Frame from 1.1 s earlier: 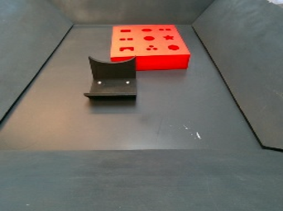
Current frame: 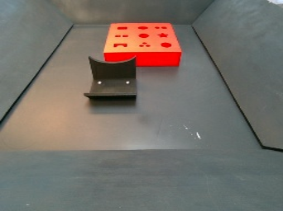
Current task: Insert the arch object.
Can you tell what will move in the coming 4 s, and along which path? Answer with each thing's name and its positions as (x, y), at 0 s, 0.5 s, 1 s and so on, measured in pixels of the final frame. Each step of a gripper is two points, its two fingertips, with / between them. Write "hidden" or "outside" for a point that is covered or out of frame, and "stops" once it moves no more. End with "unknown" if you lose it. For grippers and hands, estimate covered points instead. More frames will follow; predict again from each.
blue arch peg: hidden hidden (125, 5) (116, 12) (114, 21) (116, 25) (118, 27) (120, 30) (120, 36)
robot gripper: outside outside outside (107, 4)/(125, 5) (104, 15)/(122, 16) (107, 20)/(124, 21) (109, 23)/(126, 24) (112, 26)/(128, 27) (112, 33)/(128, 33)

